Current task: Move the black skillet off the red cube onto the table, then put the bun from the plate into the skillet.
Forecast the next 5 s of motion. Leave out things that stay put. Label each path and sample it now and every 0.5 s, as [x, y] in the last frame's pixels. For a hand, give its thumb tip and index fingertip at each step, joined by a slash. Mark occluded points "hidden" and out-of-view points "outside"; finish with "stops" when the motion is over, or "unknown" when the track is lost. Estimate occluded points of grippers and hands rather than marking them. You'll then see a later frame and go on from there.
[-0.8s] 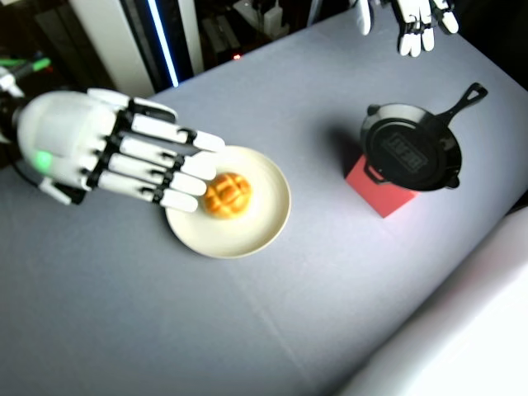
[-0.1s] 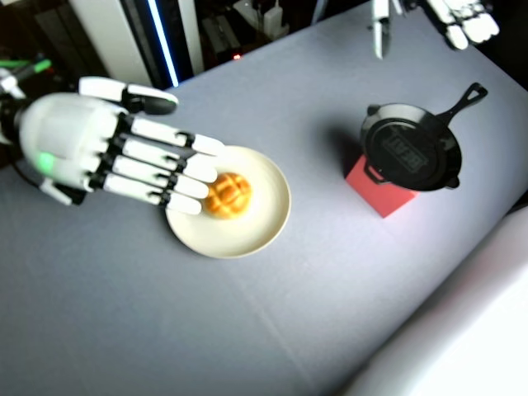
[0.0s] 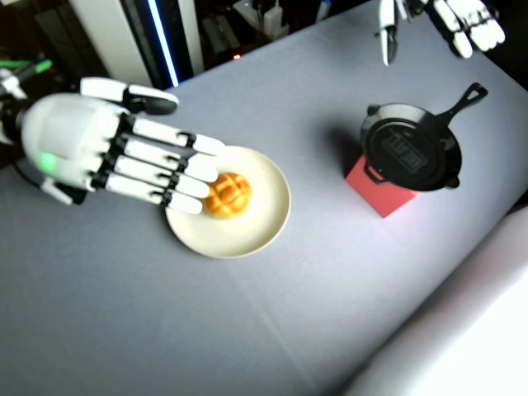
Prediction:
black skillet: [415, 144] [415, 144] [415, 144] [414, 145] [407, 124] [367, 85] [329, 72] [317, 95] [314, 114] stops
left robot hand: [177, 106]/[224, 149] [178, 110]/[226, 153] [178, 113]/[225, 156] [178, 116]/[224, 159] [179, 116]/[225, 161] [180, 116]/[226, 160] [180, 116]/[226, 161] [180, 117]/[225, 162] [182, 130]/[228, 166] [196, 158]/[244, 177] [216, 173]/[258, 188]
right robot hand: [389, 64]/[466, 57] [407, 99]/[488, 113] [420, 110]/[468, 131] [425, 116]/[453, 138] [422, 92]/[453, 112] [399, 61]/[425, 80] [368, 56]/[385, 75] [352, 74]/[367, 91] [341, 78]/[370, 93] [329, 60]/[386, 68] [325, 50]/[390, 48]

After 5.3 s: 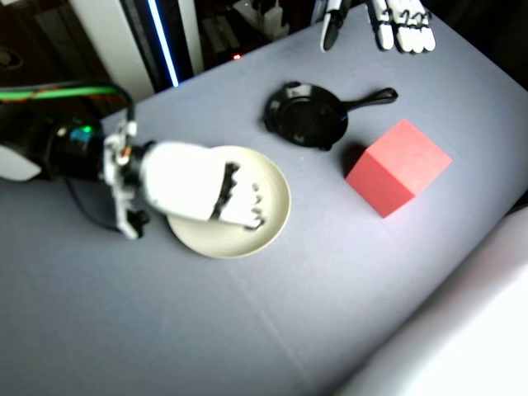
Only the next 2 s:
golden bun: hidden hidden [298, 101] [302, 114] [303, 110]
left robot hand: [224, 180]/[256, 194] [272, 131]/[304, 137] [312, 88]/[347, 84] [311, 79]/[351, 55] [260, 92]/[314, 72]
right robot hand: [325, 50]/[386, 49] [340, 29]/[407, 31] [353, 11]/[426, 16] [356, 7]/[435, 9] outside

